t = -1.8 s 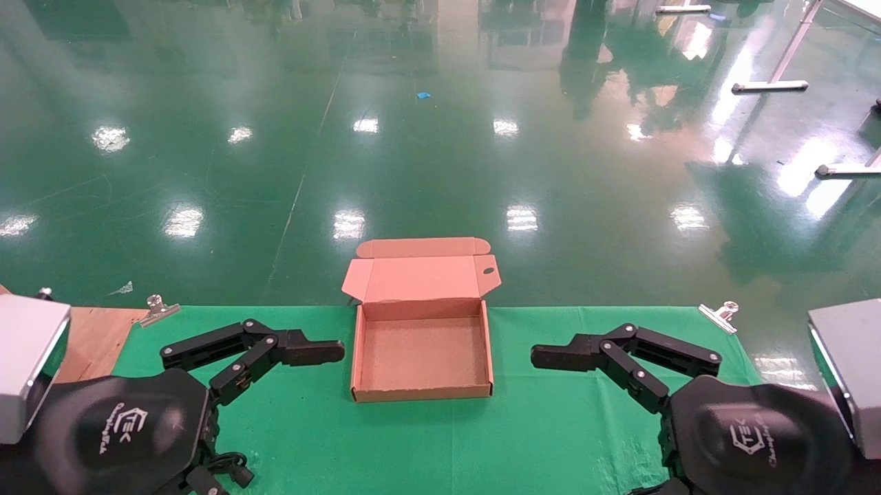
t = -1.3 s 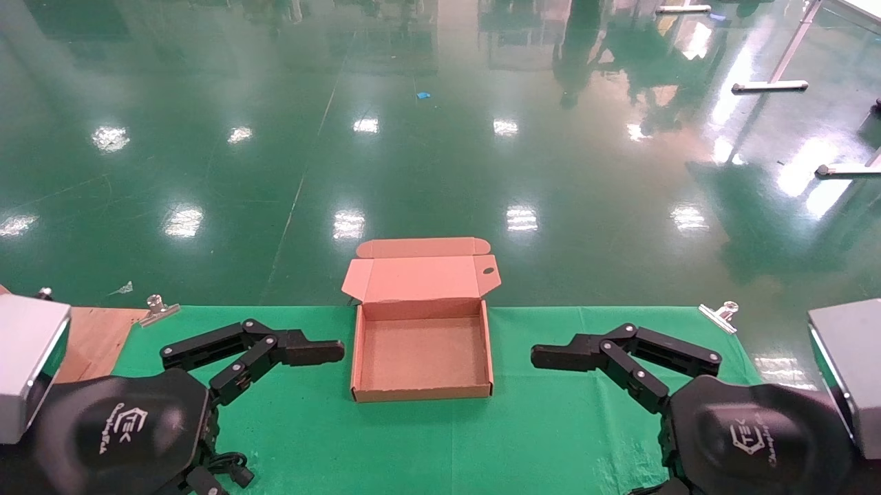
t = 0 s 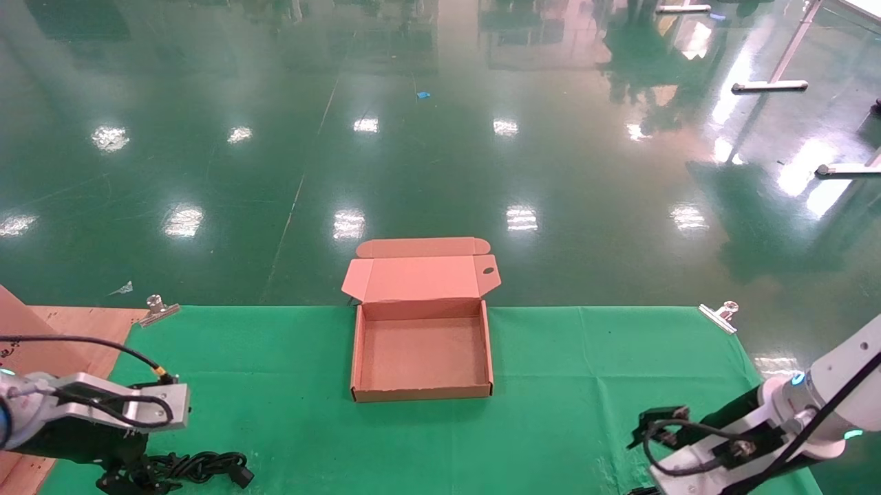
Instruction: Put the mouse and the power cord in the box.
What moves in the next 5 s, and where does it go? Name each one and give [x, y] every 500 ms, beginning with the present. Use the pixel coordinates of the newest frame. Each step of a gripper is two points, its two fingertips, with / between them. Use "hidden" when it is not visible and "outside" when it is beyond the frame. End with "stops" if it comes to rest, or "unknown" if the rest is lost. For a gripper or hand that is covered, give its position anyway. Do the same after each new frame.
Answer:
black coiled power cord: [201, 469] [201, 469] [201, 469] [201, 469] [204, 470] [206, 470] [226, 455] [272, 413] [344, 345] [378, 318] [395, 324]
black wired mouse: hidden hidden hidden hidden hidden hidden hidden [651, 420] [569, 379] [523, 356] [516, 364]
robot's left gripper: [190, 484]/[201, 424] outside/[196, 438] outside/[191, 438] outside/[184, 440] [175, 493]/[186, 451] [184, 487]/[189, 469] [203, 463]/[206, 454] [266, 417]/[270, 409] [341, 343]/[345, 335] [357, 319]/[360, 312] [371, 311]/[374, 305]
robot's right gripper: outside/[635, 469] outside/[654, 467] outside/[654, 473] outside/[652, 477] outside/[656, 488] outside [659, 480]/[655, 474] [596, 380]/[593, 375] [528, 325]/[525, 320] [516, 324]/[513, 319] [524, 327]/[522, 322]

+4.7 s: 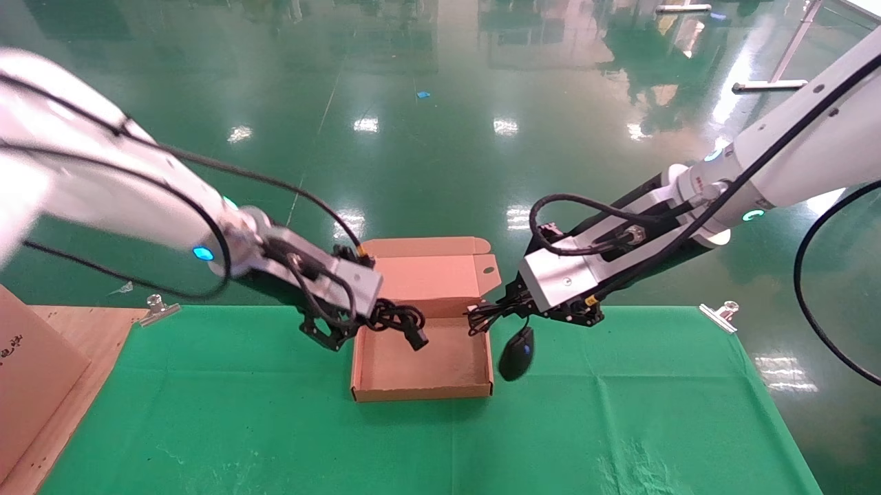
black coiled power cord: [381, 319] [403, 327] [418, 339] [433, 350] [447, 362] stops
black wired mouse: [515, 352] [516, 371] [507, 369] [499, 368] [490, 366] hidden hidden [456, 328] stops
robot's left gripper: [358, 315]/[361, 308] [392, 316]/[394, 310] [422, 331]/[423, 324] [417, 330]/[419, 316] [404, 317]/[406, 282] [350, 355]/[358, 299] [308, 369]/[315, 309] [308, 370]/[314, 310] [316, 372]/[321, 310] [345, 382]/[342, 314] [358, 396]/[350, 318]
robot's right gripper: [515, 322]/[513, 317] [534, 335]/[532, 330] [545, 344]/[543, 340] [535, 346]/[533, 341] [491, 324]/[489, 319] [438, 294]/[436, 290] [432, 313]/[430, 309] [438, 320]/[435, 313] [437, 338]/[430, 315] [426, 385]/[426, 336] [430, 408]/[442, 340]

